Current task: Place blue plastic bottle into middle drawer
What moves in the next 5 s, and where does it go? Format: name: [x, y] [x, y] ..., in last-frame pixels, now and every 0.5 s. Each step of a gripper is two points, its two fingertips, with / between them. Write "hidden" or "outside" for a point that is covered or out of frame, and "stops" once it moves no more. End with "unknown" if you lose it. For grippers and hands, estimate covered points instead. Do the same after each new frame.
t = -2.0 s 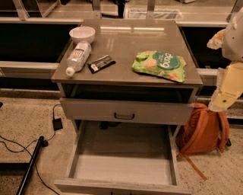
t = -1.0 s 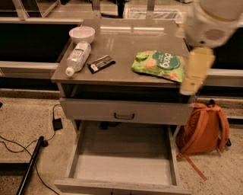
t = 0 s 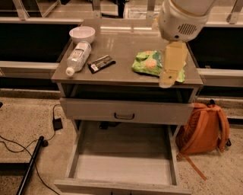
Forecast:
robot gripper with yellow fingers: [165, 86]/[153, 28] [111, 71]/[106, 19] [95, 67]/[90, 17] [95, 67]/[84, 17] [103, 68]/[77, 21] [104, 65]/[79, 20] [103, 62]/[71, 25] [106, 59]/[69, 32] [105, 58]/[70, 45] [94, 58]/[70, 53] [88, 62]/[69, 57]

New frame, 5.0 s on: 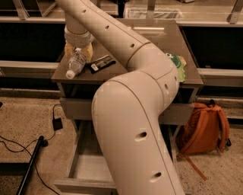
clear plastic bottle with white cap: [77, 62] [80, 55] [88, 44] [102, 54] [115, 63] [125, 74] [129, 88] [129, 98] [129, 102] [136, 123] [144, 137]
robot gripper with yellow fingers: [88, 62]/[69, 57] [92, 57]/[73, 50] [103, 48]/[82, 37] [115, 59]/[97, 45] [127, 70]/[111, 54] [136, 82]/[123, 64] [139, 100]/[128, 79] [136, 112]/[129, 89] [136, 117]/[130, 94] [138, 138]/[135, 115] [142, 152]/[143, 131]

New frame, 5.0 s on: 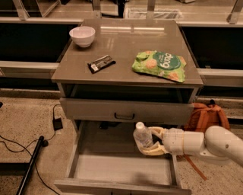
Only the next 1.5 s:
clear plastic bottle with white cap: [144, 137] [142, 142] [138, 146] [139, 147]
robot gripper with yellow fingers: [142, 152]/[143, 131] [141, 154]/[143, 135] [136, 158]/[140, 140] [136, 158]/[141, 140]

